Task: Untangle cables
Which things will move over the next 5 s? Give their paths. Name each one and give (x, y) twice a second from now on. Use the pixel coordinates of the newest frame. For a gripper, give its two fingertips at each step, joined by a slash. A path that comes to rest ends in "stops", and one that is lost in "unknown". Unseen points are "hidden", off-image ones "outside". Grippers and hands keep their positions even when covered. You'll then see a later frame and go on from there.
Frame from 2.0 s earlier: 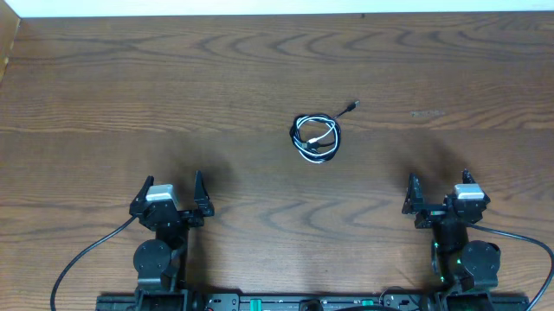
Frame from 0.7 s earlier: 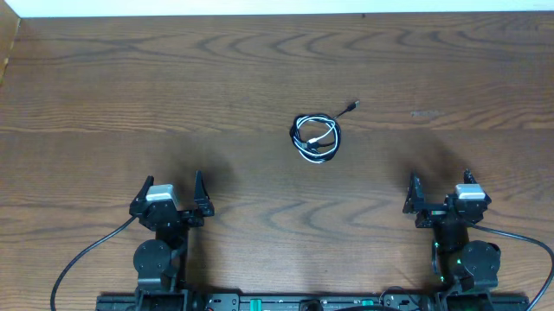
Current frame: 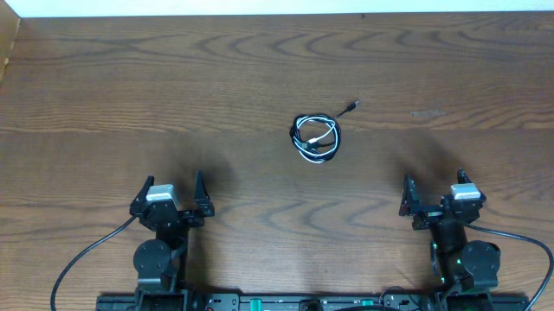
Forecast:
white cable: (316, 138) (316, 138) (316, 138) (316, 138) (316, 138) (316, 138) (316, 138) (315, 137) (319, 129) (331, 116) (336, 127)
thick black cable: (319, 135) (319, 135) (319, 135) (319, 135) (319, 135) (319, 135) (318, 134) (317, 133) (320, 126) (328, 116) (333, 126)
thin black cable: (316, 138) (316, 138) (316, 138) (316, 138) (316, 138) (316, 138) (316, 138) (315, 137) (318, 130) (326, 119) (332, 129)
robot's left gripper: (149, 181)/(196, 177) (157, 169)/(204, 169) (184, 116)/(230, 123) (246, 85)/(288, 95) (282, 101)/(310, 105) (286, 114)/(298, 114) (290, 122)/(302, 123) (295, 125)/(298, 125) (302, 115)/(303, 115) (330, 104)/(331, 104) (340, 110)/(341, 110)
robot's right gripper: (407, 175)/(455, 171) (408, 168)/(457, 162) (411, 128)/(461, 121) (395, 111)/(440, 102) (388, 115)/(422, 109) (388, 117)/(421, 112) (387, 119)/(421, 113) (387, 120)/(421, 114) (388, 112)/(421, 108) (377, 106)/(403, 107) (350, 115)/(370, 120)

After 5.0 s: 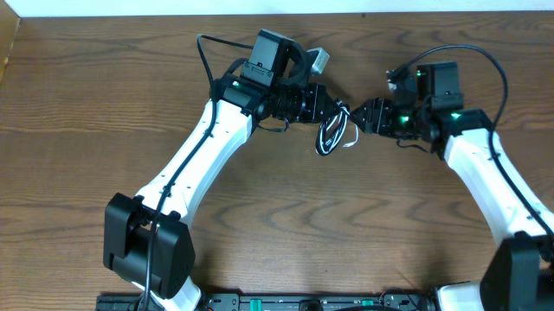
white cable: (336, 127) (342, 124) (364, 142) (364, 142) (364, 142) (364, 142) (351, 140) (358, 145) (347, 137) (335, 130) (329, 123)
thick black cable: (333, 126) (339, 124) (362, 141) (362, 141) (362, 141) (362, 141) (351, 137) (361, 143) (350, 135) (337, 128) (331, 121)
thin black cable: (332, 129) (338, 127) (362, 140) (362, 140) (362, 140) (362, 140) (349, 138) (357, 141) (346, 132) (334, 125) (329, 119)
robot's left gripper: (340, 110)/(341, 110) (348, 105)/(349, 105) (325, 98)/(326, 97) (315, 106)/(335, 107) (332, 115)/(353, 118) (342, 132)/(353, 135) (338, 124)/(340, 125) (351, 125)/(353, 126) (337, 113)/(338, 114) (331, 109)/(332, 110) (331, 109)/(332, 109)
robot's right gripper: (350, 115)/(370, 120) (345, 129)/(360, 135) (395, 149)/(411, 156) (388, 135)/(408, 141) (406, 118)/(429, 125) (407, 120)/(430, 127) (404, 111)/(427, 118) (381, 103)/(398, 100) (370, 118)/(382, 110) (358, 121)/(362, 115) (329, 110)/(330, 108)

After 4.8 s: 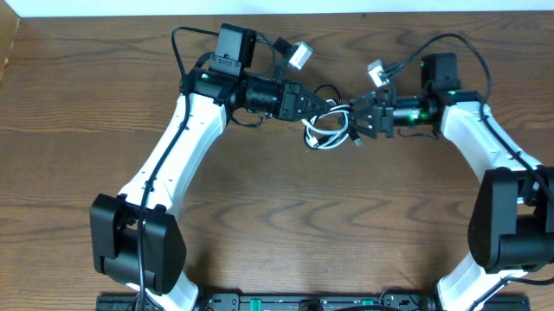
white cable: (327, 126) (331, 119) (334, 112) (335, 116) (331, 125) (327, 135) (332, 122) (342, 117) (352, 113) (346, 123) (341, 128)
thick black cable: (330, 124) (332, 118) (334, 113) (333, 113) (327, 119) (322, 125) (307, 116) (323, 112) (342, 108) (341, 120) (340, 127)
thin black cable: (327, 120) (332, 118) (337, 117) (340, 123) (335, 132) (331, 141) (338, 129) (347, 125) (356, 122) (350, 129) (345, 133)
robot's left gripper: (331, 109)/(332, 110) (319, 106)/(320, 106) (307, 119)/(315, 122) (272, 88)/(302, 92) (298, 89)/(320, 103) (298, 85)/(299, 86) (231, 98)/(233, 97) (230, 149)/(239, 148) (269, 110)/(284, 112) (288, 89)/(304, 99) (320, 96)/(340, 114)
robot's right gripper: (339, 119)/(340, 110) (334, 110)/(334, 110) (352, 107)/(352, 107) (345, 116)/(345, 116) (342, 120)/(342, 120) (341, 131)/(341, 131) (349, 119)/(349, 119) (378, 107)/(378, 107) (365, 110)/(365, 110) (356, 118)/(356, 118) (350, 121)/(350, 121)

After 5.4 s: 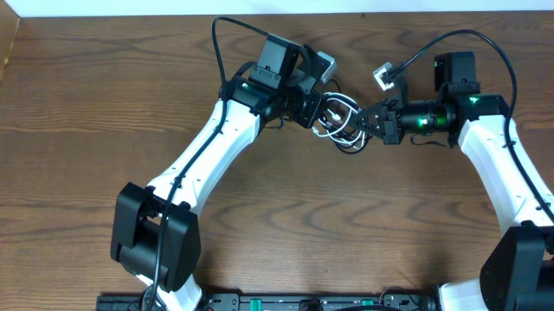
white cable: (341, 120) (336, 119) (331, 127) (332, 134) (337, 133) (333, 129) (315, 131) (291, 140) (286, 133) (294, 115) (302, 97)
thick black cable: (341, 118) (335, 118) (330, 128) (329, 135) (331, 135) (325, 128) (311, 131) (290, 136) (284, 125) (292, 107) (300, 88)
thin black cable: (346, 126) (338, 123) (332, 129) (332, 135) (337, 133) (360, 134) (378, 138) (351, 149) (326, 148) (319, 136) (311, 123)
robot's left gripper: (327, 103)/(328, 104) (321, 98)/(323, 99) (315, 119)/(316, 119) (328, 120)/(329, 120) (337, 125)/(338, 125) (299, 113)/(301, 113) (262, 122)/(263, 122) (236, 110)/(238, 110) (276, 52)/(278, 52) (282, 20)/(283, 20) outside
robot's right gripper: (350, 120)/(350, 120) (358, 119)/(368, 118) (369, 116)/(384, 120) (360, 114)/(377, 116) (358, 121)/(370, 123) (416, 143)/(422, 145) (436, 154)/(436, 154) (430, 144)/(443, 150) (395, 100)/(410, 106) (342, 109)/(358, 111) (333, 116)/(351, 119)

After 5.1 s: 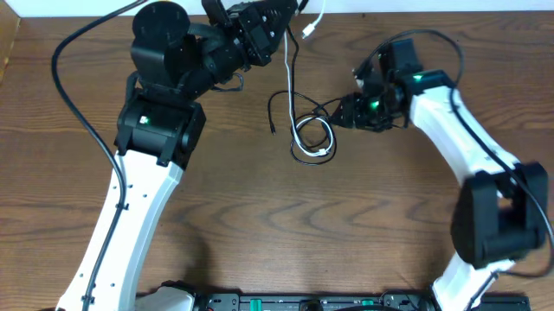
white cable: (304, 93) (298, 96) (291, 98) (300, 97) (348, 94) (380, 92) (386, 97) (377, 112) (354, 133) (336, 141) (328, 132)
thick black cable: (301, 85) (288, 94) (275, 102) (280, 119) (332, 111) (362, 108) (353, 108) (317, 99) (251, 93) (208, 81) (199, 68)
thin black cable: (310, 121) (334, 119) (359, 117) (368, 106) (367, 109) (369, 111) (372, 112) (359, 115) (335, 114) (321, 113) (321, 113)
robot's left gripper: outside (287, 1)/(289, 1) (188, 39)/(190, 38) (195, 92)/(215, 86) (254, 89)/(281, 91) (311, 101)/(333, 115) (341, 99)/(359, 114) (309, 62)/(311, 62) outside outside outside
robot's right gripper: (331, 122)/(348, 125) (327, 142)/(327, 142) (406, 109)/(406, 109) (384, 70)/(384, 70) (380, 60)/(380, 60) (399, 37)/(399, 37) (397, 48)/(397, 48) (424, 68)/(424, 68) (410, 96)/(410, 96) (409, 113)/(409, 113) (370, 106)/(400, 112)

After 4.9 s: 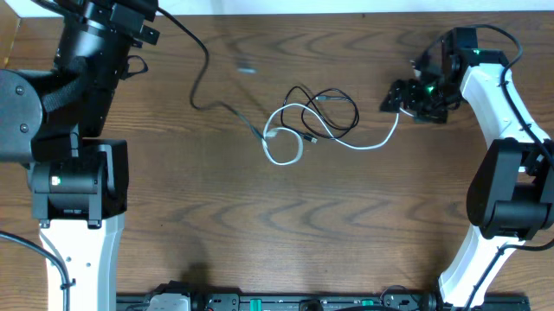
thick black cable: (199, 65) (200, 82) (224, 97) (255, 112) (256, 115) (305, 76) (426, 34) (526, 55) (537, 68) (535, 77) (530, 73)
robot's left gripper: outside outside outside outside (236, 16)/(236, 12) (231, 31)/(244, 10) (227, 51)/(250, 43) (227, 53)/(251, 48) (234, 56)/(259, 51) (243, 58)/(268, 55) (285, 82)/(309, 83)
robot's right gripper: (380, 108)/(410, 116) (358, 78)/(386, 71) (333, 65)/(349, 50) (260, 88)/(266, 60) (243, 81)/(243, 81) outside outside outside outside outside (500, 30)/(531, 58)

